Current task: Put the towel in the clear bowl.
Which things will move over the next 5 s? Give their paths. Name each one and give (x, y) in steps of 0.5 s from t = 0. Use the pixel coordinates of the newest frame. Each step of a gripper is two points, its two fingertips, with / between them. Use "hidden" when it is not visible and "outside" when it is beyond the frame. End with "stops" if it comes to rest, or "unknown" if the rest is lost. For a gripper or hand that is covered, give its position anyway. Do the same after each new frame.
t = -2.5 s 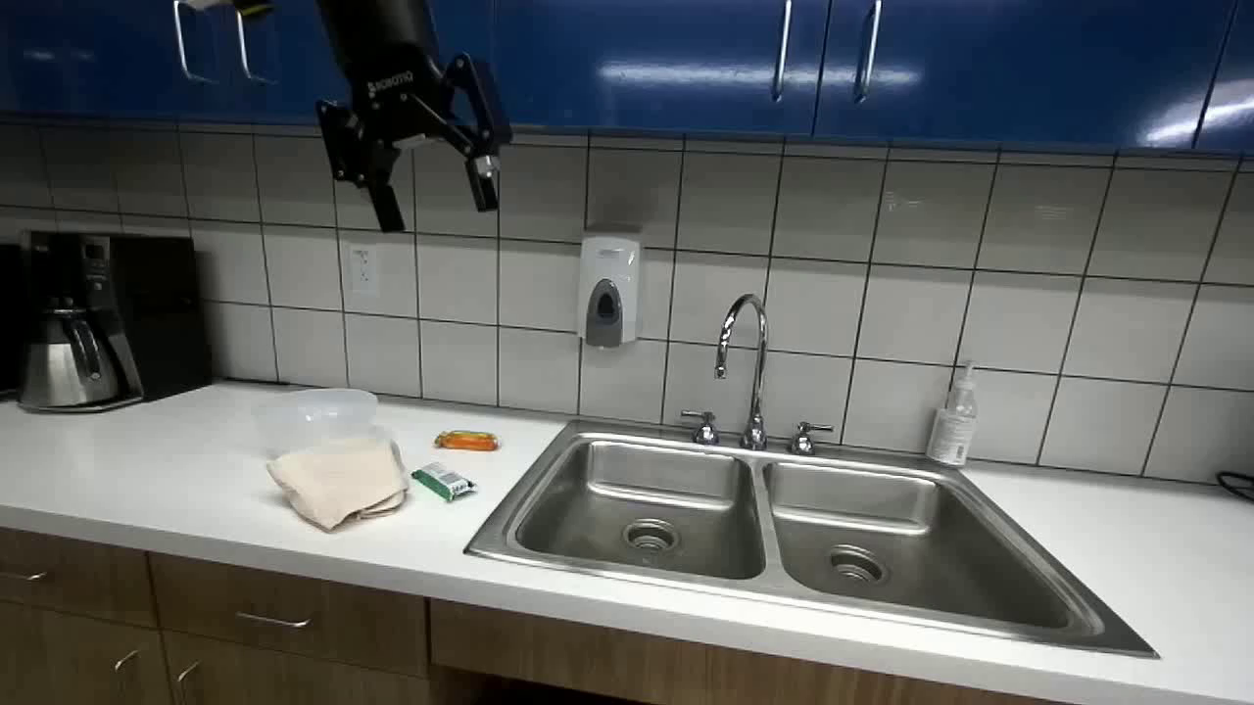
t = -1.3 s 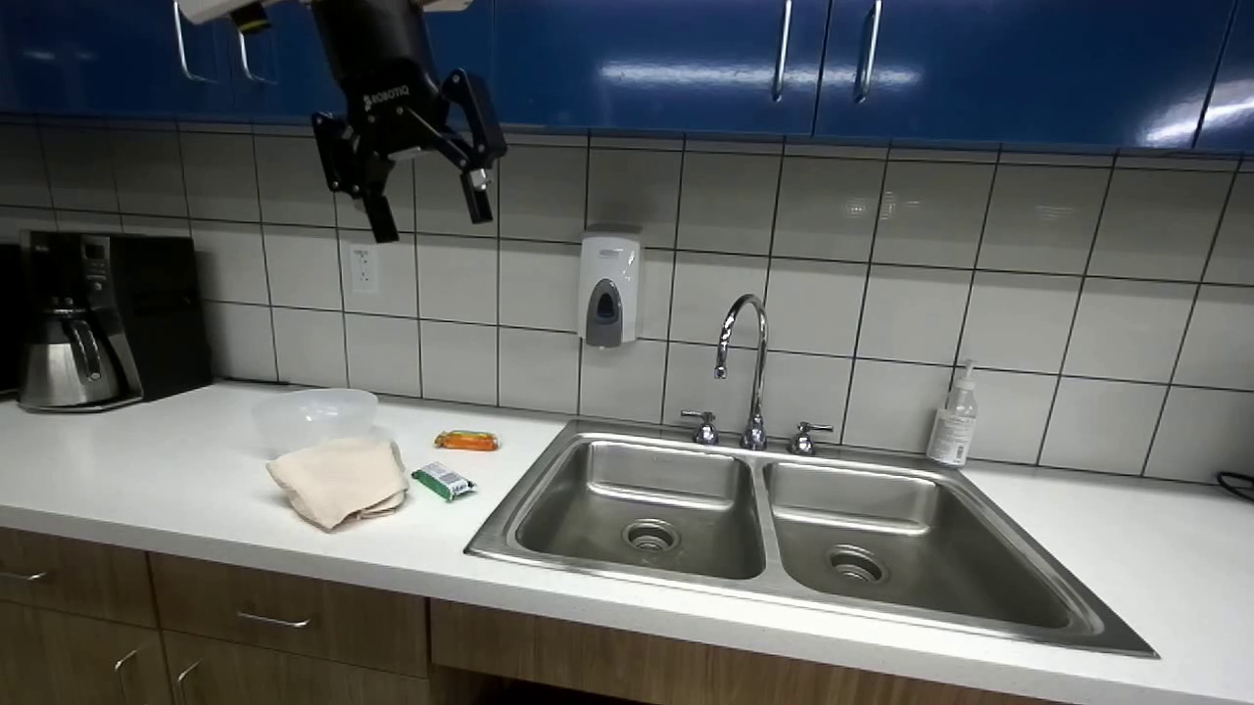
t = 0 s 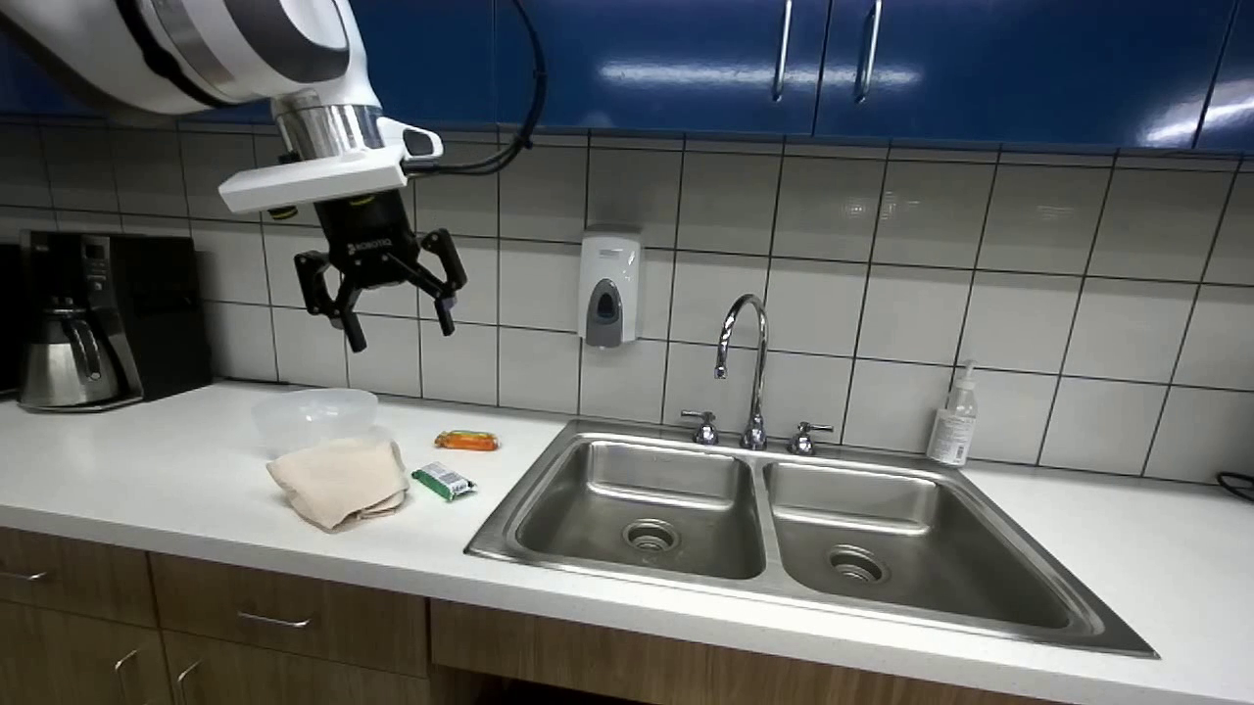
gripper: (447, 333)/(364, 350) (445, 365)/(367, 382) (434, 373)/(361, 391) (423, 387)/(353, 406) (402, 403)/(334, 423) (389, 424)/(323, 444) (384, 439)/(322, 459) (378, 448)/(320, 468) (376, 455)/(322, 475) (374, 463)/(320, 483) (375, 475)/(321, 495)

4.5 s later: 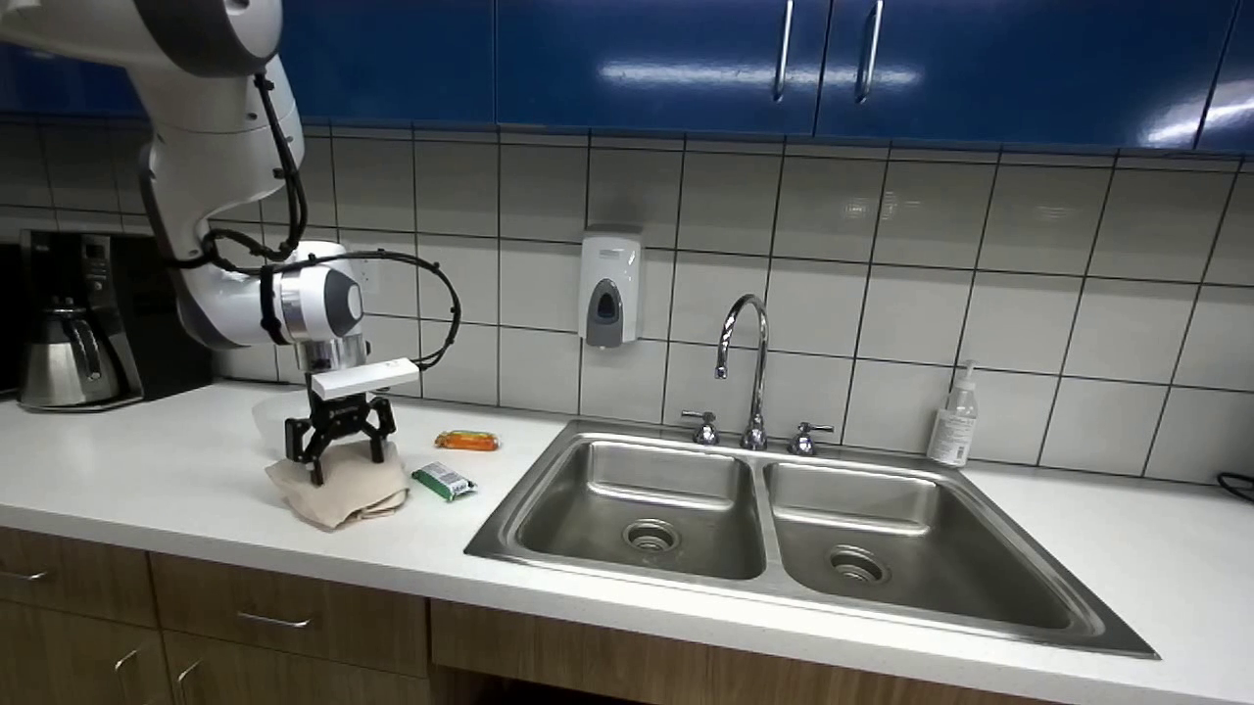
beige towel: (339, 482) (341, 484) (344, 486) (348, 486) (347, 484) (343, 474) (340, 446) (330, 412) (314, 398) (306, 390) (301, 386)
gripper: (374, 464)/(320, 484) (375, 476)/(322, 496) (367, 488)/(338, 500) (358, 493)/(352, 495) (357, 492)/(352, 494) (353, 472)/(347, 475) (351, 441)/(345, 444) (342, 406)/(336, 409) (324, 391)/(319, 393) (317, 381)/(311, 383) (314, 384)/(308, 386)

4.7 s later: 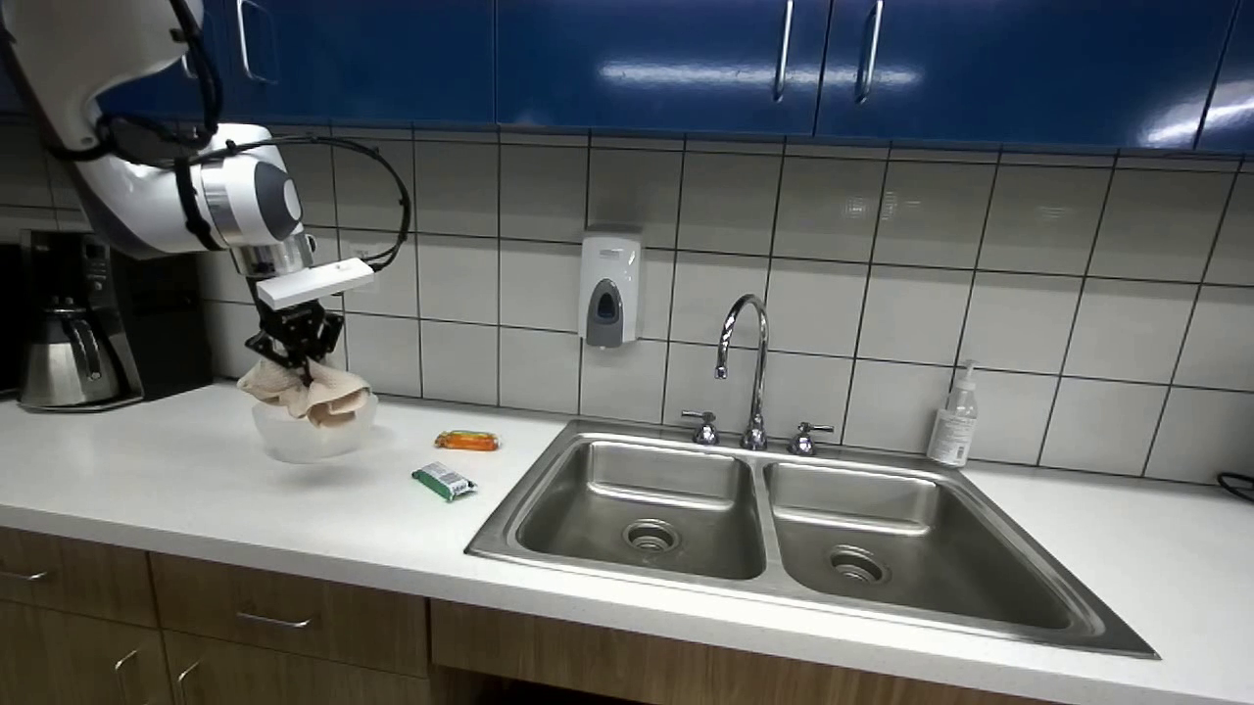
beige towel: (306, 390) (296, 382) (296, 382) (299, 385) (300, 386) (300, 386) (305, 398) (316, 419) stops
gripper: (317, 383)/(312, 385) (308, 376)/(302, 379) (304, 370)/(299, 373) (310, 379)/(304, 381) (310, 380)/(304, 382) (311, 380)/(305, 382) (313, 380)/(304, 384) (327, 370)/(288, 384) (331, 365)/(279, 382) stops

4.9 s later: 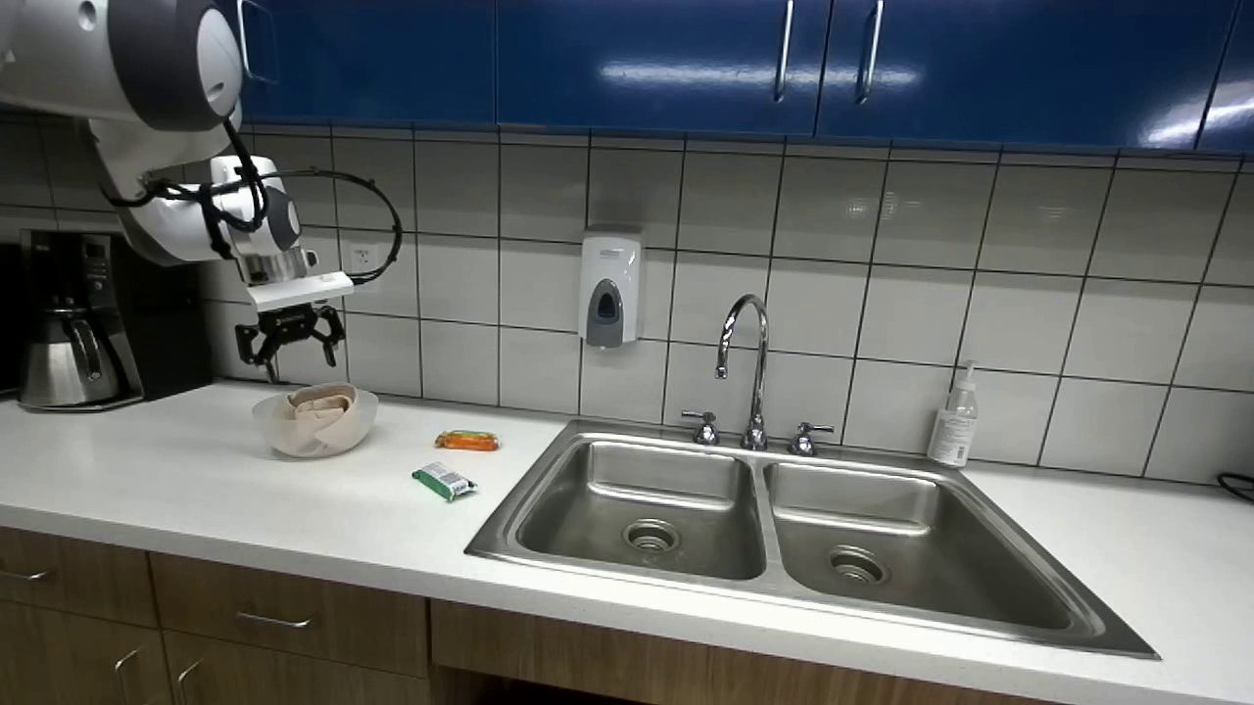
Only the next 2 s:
gripper: (329, 366)/(277, 383) (335, 383)/(280, 400) (345, 400)/(284, 419) (339, 406)/(271, 428) (339, 401)/(265, 425)

